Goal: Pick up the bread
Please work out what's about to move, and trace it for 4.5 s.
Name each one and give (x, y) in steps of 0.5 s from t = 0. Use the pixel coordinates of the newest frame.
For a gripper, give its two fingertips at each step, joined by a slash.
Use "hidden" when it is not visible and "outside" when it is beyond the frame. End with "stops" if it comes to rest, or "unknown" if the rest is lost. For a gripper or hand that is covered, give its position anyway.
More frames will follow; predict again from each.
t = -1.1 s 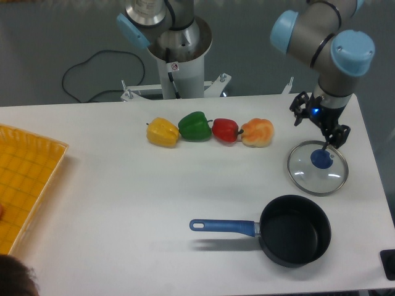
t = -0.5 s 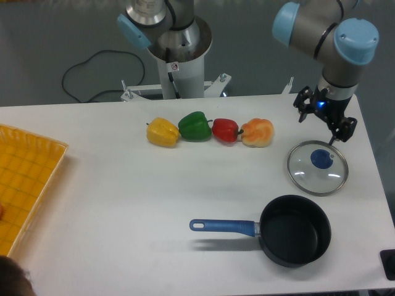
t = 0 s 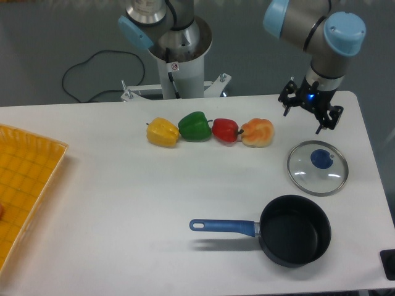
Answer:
orange bread roll: (257, 133) (257, 133) (257, 133) (257, 133) (257, 133) (258, 133) (259, 134) (260, 135) (280, 130) (295, 126)
gripper: (316, 130)/(288, 112) (299, 122)/(268, 110) (294, 122)/(265, 113) (290, 129)/(262, 120) (285, 131)/(259, 121) (281, 128)/(257, 119) (274, 128)/(261, 123) (269, 127)/(268, 126) (284, 124)/(283, 123) (312, 115)/(312, 115)

